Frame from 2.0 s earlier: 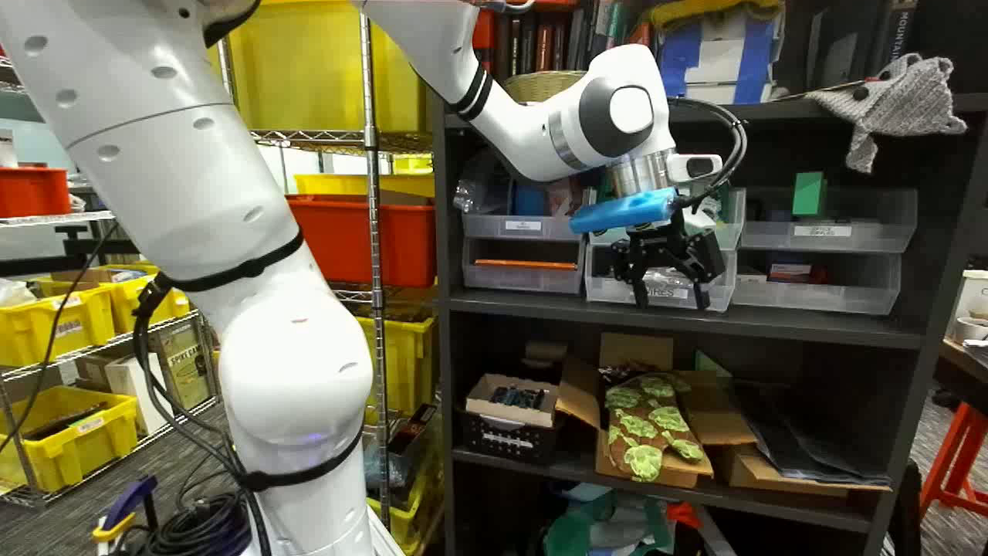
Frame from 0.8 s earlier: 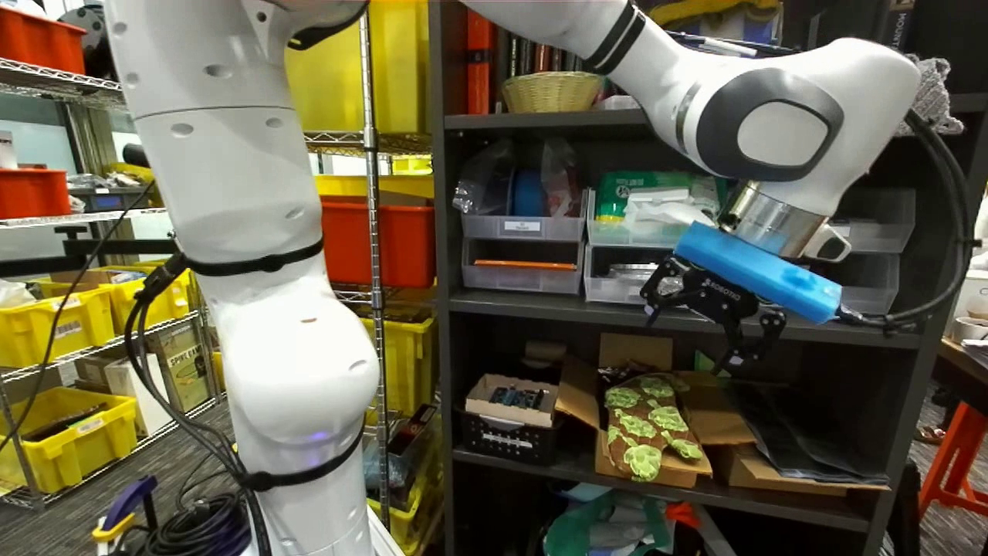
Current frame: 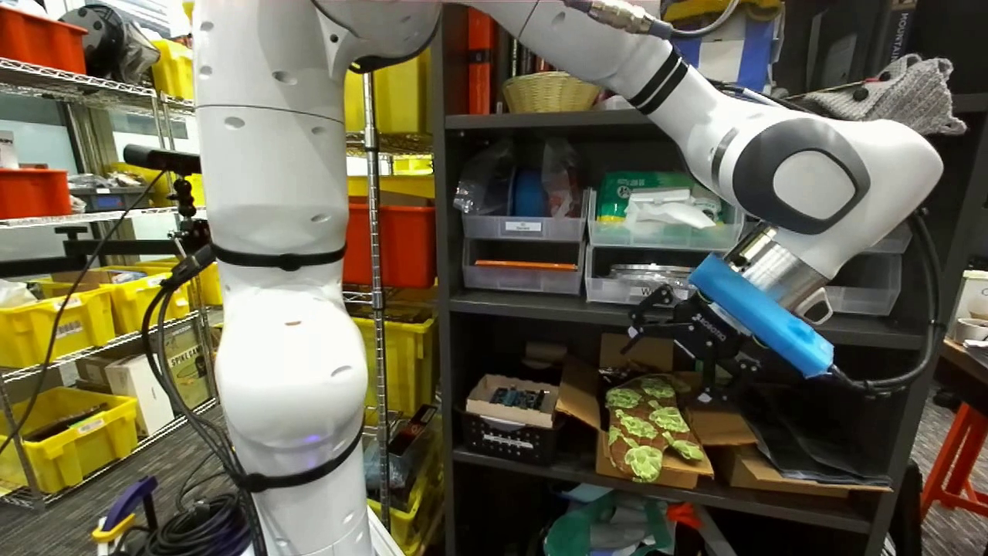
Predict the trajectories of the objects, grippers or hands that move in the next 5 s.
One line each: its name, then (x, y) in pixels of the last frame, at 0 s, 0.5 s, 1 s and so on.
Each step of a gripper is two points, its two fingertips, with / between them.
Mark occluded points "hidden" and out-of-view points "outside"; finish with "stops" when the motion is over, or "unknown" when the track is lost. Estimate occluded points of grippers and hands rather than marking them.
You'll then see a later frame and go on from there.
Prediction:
gripper: (677, 405)/(624, 356) (641, 502)/(599, 432) (648, 479)/(624, 421) (662, 451)/(643, 398) (658, 441)/(641, 392) (656, 417)/(648, 384) (665, 387)/(667, 367) (674, 383)/(674, 366) (682, 410)/(675, 384) (681, 411)/(674, 383) (681, 427)/(679, 393)

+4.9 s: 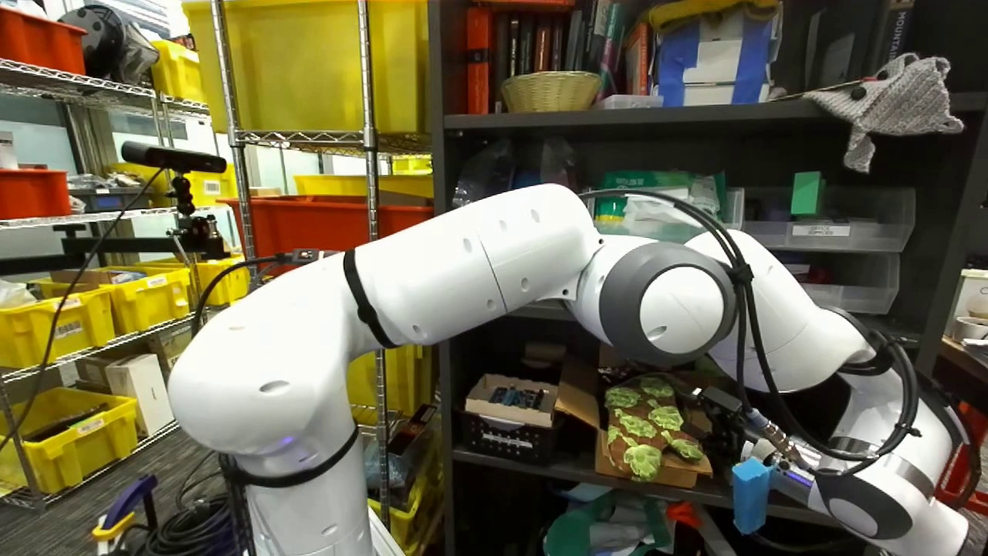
brown oven mitt with green artichoke print: (650, 426) (650, 426) (650, 426) (650, 427) (650, 427) (650, 429) (648, 432) (641, 444) (636, 440) (634, 425) (632, 426)
gripper: (679, 423)/(676, 390) (686, 440)/(687, 403) (688, 461)/(693, 423) (684, 464)/(690, 426) (679, 465)/(686, 427) (670, 463)/(676, 426) (668, 467)/(674, 429) (655, 468)/(659, 432) (646, 466)/(649, 436) (642, 448)/(643, 441) (638, 439)/(638, 439)

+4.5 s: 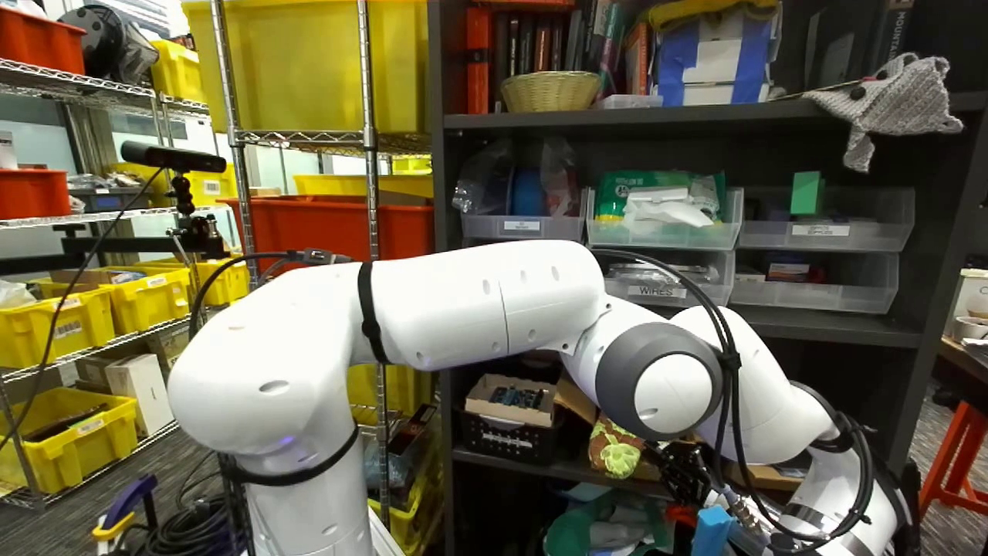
brown oven mitt with green artichoke print: (634, 425) (632, 426) (629, 428) (626, 429) (622, 427) (613, 418) (609, 416) (607, 426) stops
gripper: (642, 450)/(644, 441) (638, 439)/(638, 439) (635, 446)/(637, 435) (633, 456)/(638, 428) (629, 452)/(635, 422) (610, 444)/(615, 416) (608, 441)/(613, 414) (603, 460)/(603, 430) (594, 468)/(590, 438) (593, 471)/(589, 441) (580, 472)/(575, 442)

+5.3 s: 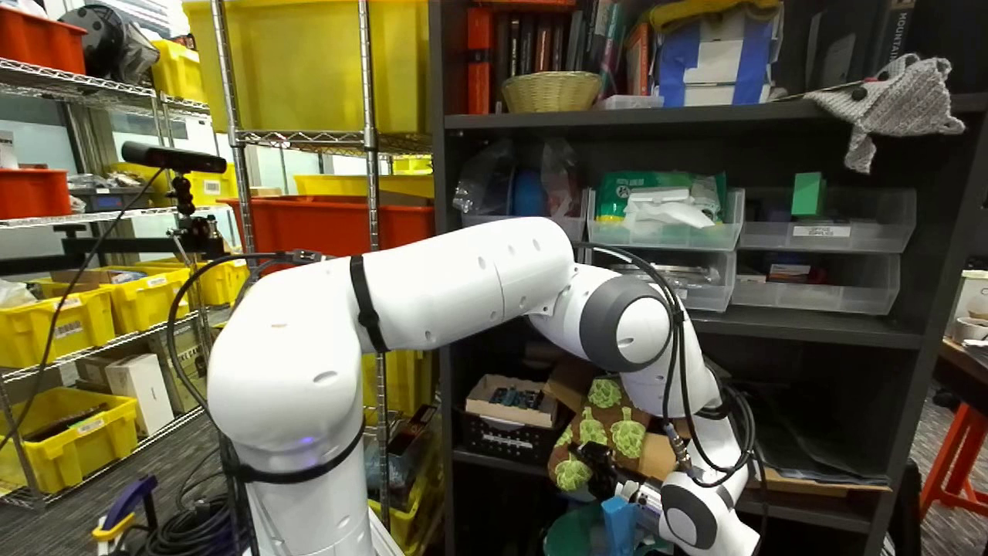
brown oven mitt with green artichoke print: (602, 432) (623, 438) (644, 444) (657, 452) (658, 456) (660, 459) (665, 459) (677, 460) (695, 459) (713, 459) (715, 441)
open cardboard box: (634, 412) (644, 416) (653, 420) (660, 424) stops
gripper: (572, 465)/(568, 445) (573, 459)/(572, 453) (603, 462)/(603, 457) (625, 471)/(625, 466) (625, 477)/(626, 462) (631, 492)/(634, 464) (633, 486)/(635, 477) (643, 479)/(644, 474) (664, 472)/(665, 468) (688, 464)/(689, 461) (689, 453)/(688, 452)

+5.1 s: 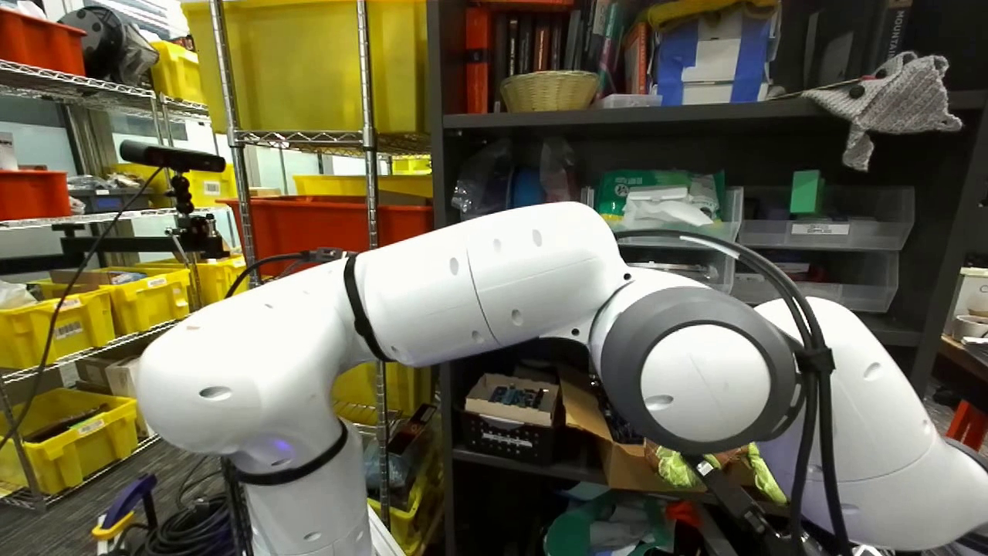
brown oven mitt with green artichoke print: (715, 436) (689, 415) (663, 395) (639, 377) (617, 371) (606, 361) (590, 340) (573, 318) (557, 298) (548, 289) (546, 291)
gripper: (684, 449)/(683, 448) (653, 437)/(650, 437) (614, 432)/(611, 432) (582, 412)/(578, 410) (557, 409)/(552, 407) (536, 390)/(530, 386) (538, 369)/(532, 364) (513, 345)/(507, 340) (493, 319)/(487, 314) (482, 314)/(476, 310) (476, 318)/(470, 315)

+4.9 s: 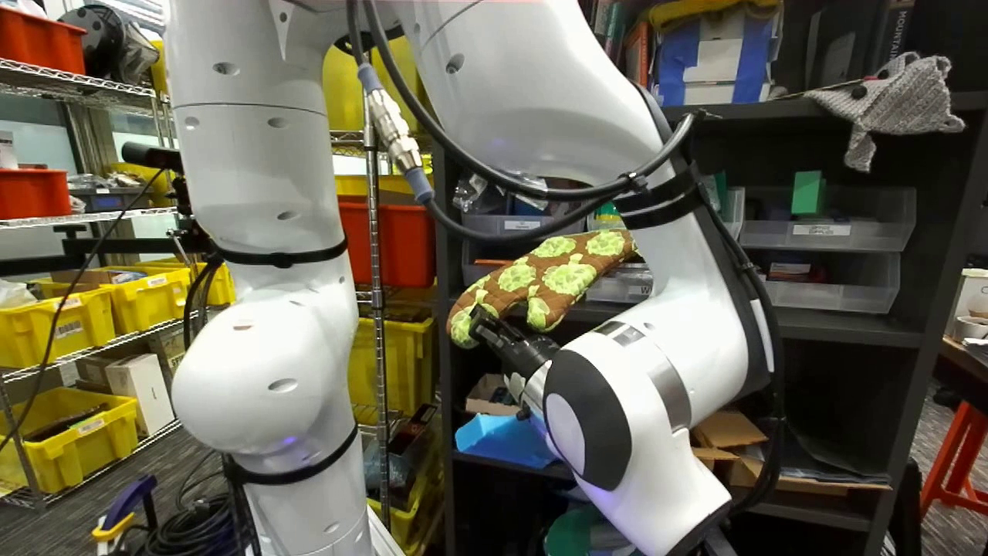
brown oven mitt with green artichoke print: (540, 283) (561, 314) (582, 344) (604, 375) (611, 385) (596, 347) (580, 310) (567, 281) (561, 286) (554, 293) (525, 325)
gripper: (481, 314)/(474, 311) (477, 341)/(471, 339) (532, 385)/(526, 384) (556, 410)/(552, 407) (553, 395)/(549, 389) (540, 362)/(537, 356) (518, 320)/(515, 313) (510, 277)/(507, 271) (506, 278)/(502, 272) (495, 300)/(491, 295) (477, 338)/(474, 333)

